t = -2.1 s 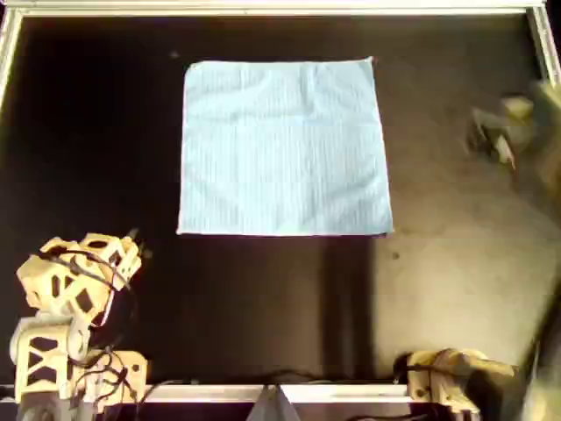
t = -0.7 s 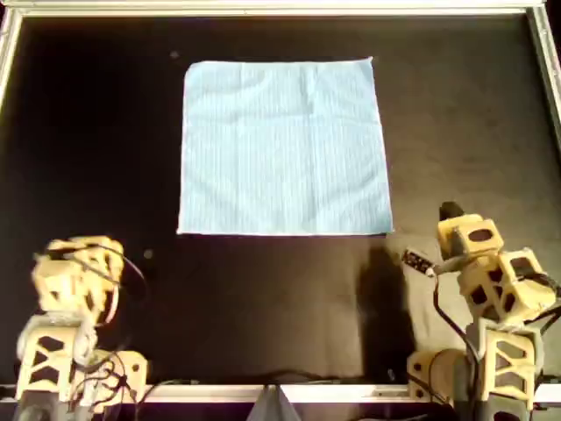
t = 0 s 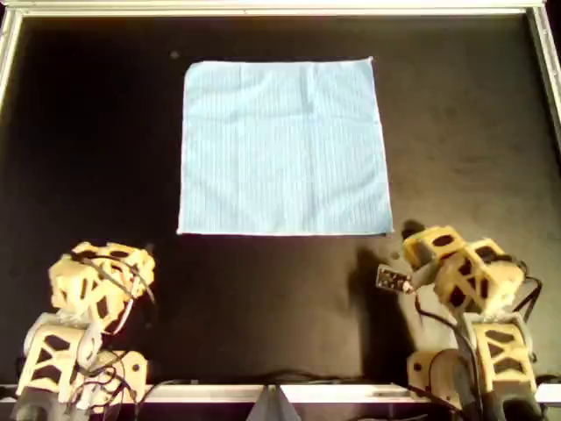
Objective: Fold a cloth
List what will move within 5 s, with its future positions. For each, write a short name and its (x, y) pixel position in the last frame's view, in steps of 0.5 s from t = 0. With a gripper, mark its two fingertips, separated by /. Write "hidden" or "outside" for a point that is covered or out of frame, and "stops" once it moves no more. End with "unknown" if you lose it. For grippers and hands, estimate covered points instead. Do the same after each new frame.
light blue cloth: (283, 150) (283, 150) (283, 150) (283, 150) (283, 150) (283, 150) (284, 153) (278, 166) (273, 161) (273, 146) (273, 134)
left gripper: (147, 246)/(153, 250) (167, 252)/(173, 256) (173, 233)/(181, 243) (179, 215)/(187, 235) (177, 212)/(183, 236) (188, 221)/(190, 232) (189, 228)/(191, 233) (181, 243)/(184, 248) (184, 223)/(186, 227) (186, 170)/(189, 175) (182, 115)/(185, 119)
right gripper: (412, 221)/(404, 228) (386, 239)/(383, 253) (381, 235)/(380, 251) (378, 227)/(380, 243) (375, 214)/(379, 232) (376, 217)/(378, 227) (378, 222)/(379, 227) (381, 233)/(380, 238) (381, 203)/(380, 208) (375, 150)/(375, 155) (366, 102)/(365, 107)

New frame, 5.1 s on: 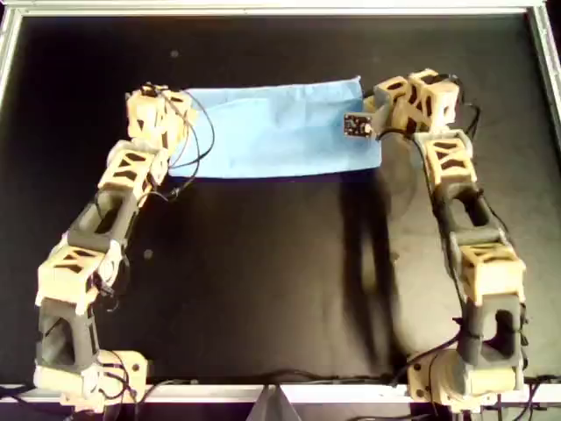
left gripper: (181, 103)/(184, 108) (177, 104)/(180, 109) (174, 100)/(180, 111) (133, 147)/(143, 155) (108, 185)/(120, 190) (105, 210)/(117, 209) (105, 219)/(117, 216) (106, 219)/(119, 216) (115, 216)/(127, 215) (148, 194)/(157, 206) (164, 169)/(168, 184)
right gripper: (364, 92)/(363, 97) (360, 92)/(359, 97) (364, 83)/(360, 97) (392, 121)/(389, 137) (416, 156)/(412, 172) (434, 187)/(424, 202) (444, 194)/(433, 208) (450, 187)/(438, 197) (441, 183)/(430, 192) (384, 186)/(378, 201) (367, 168)/(365, 182)

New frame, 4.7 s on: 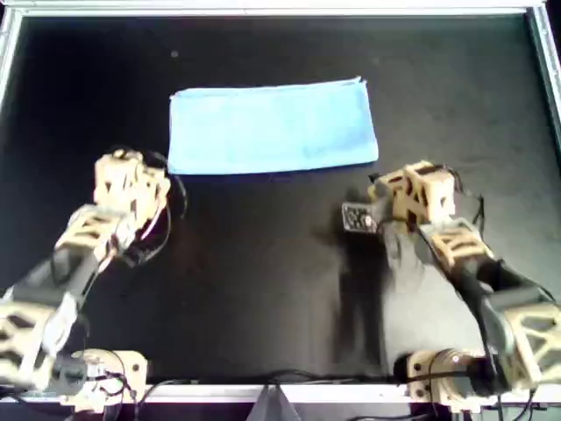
light blue cloth: (272, 129) (272, 129) (271, 129) (271, 128) (271, 135) (271, 143) (273, 163) (279, 184) stops
left gripper: (160, 177)/(165, 190) (167, 163)/(171, 179) (171, 159)/(174, 172) (172, 162)/(174, 168) (172, 168)/(173, 173) (170, 174)/(172, 179) (168, 188)/(170, 193) (172, 212)/(174, 218) (167, 214)/(170, 230) (138, 219)/(150, 217) (114, 201)/(124, 199)
right gripper: (372, 175)/(368, 190) (364, 162)/(364, 177) (360, 150)/(361, 161) (357, 144)/(358, 151) (360, 149)/(360, 155) (364, 156)/(364, 162) (373, 174)/(373, 180) (377, 198)/(377, 204) (380, 202)/(380, 217) (401, 211)/(394, 226) (404, 224)/(394, 239)

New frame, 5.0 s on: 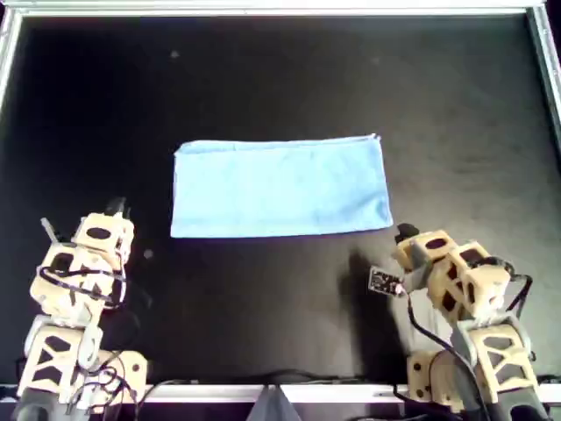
light blue cloth: (280, 187) (280, 187) (280, 187) (280, 187) (280, 187) (280, 187) (279, 188) (263, 187) (242, 186) (226, 185) (224, 185)
right gripper: (404, 224)/(394, 239) (394, 233)/(389, 251) (386, 221)/(384, 237) (378, 209)/(378, 224) (370, 197)/(373, 210) (372, 201)/(372, 206) (364, 199)/(364, 204) (307, 193)/(306, 198) (238, 187)/(236, 192) (181, 180)/(178, 185) (183, 183)/(185, 198)

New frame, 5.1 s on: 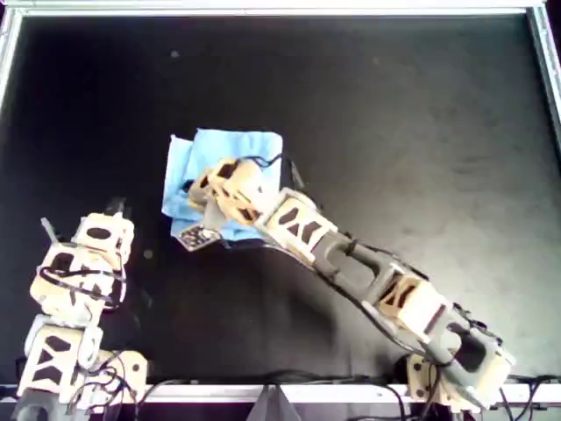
left gripper: (114, 201)/(124, 199) (114, 201)/(124, 199) (114, 201)/(124, 199) (114, 201)/(124, 199) (113, 204)/(124, 202) (110, 219)/(121, 217) (112, 245)/(121, 245) (118, 280)/(124, 282) stops
right gripper: (184, 184)/(188, 202) (288, 131)/(289, 146) (346, 164)/(344, 175) (404, 198)/(399, 204) (451, 222)/(443, 226) (453, 212)/(445, 215) (445, 226)/(439, 230) (432, 255)/(428, 261) stops

